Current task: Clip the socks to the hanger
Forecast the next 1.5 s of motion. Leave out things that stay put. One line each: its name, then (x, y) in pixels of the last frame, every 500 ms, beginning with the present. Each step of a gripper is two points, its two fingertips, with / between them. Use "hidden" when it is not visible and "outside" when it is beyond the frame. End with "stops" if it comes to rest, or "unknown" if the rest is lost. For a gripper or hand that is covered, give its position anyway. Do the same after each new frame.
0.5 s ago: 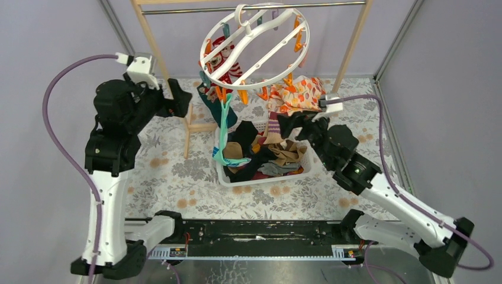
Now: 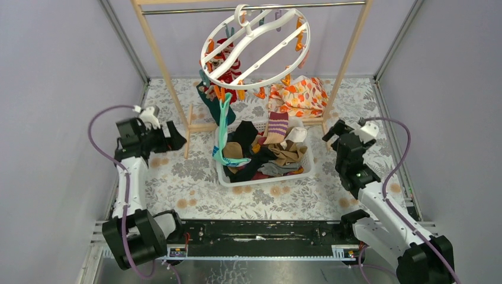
robot's left gripper: (168, 141)/(186, 139) (181, 146)/(198, 148) (182, 142)/(200, 142) (179, 132)/(198, 132)
robot's right gripper: (332, 128)/(353, 139) (347, 142)/(366, 154) (338, 141)/(358, 148) (332, 135)/(352, 140)

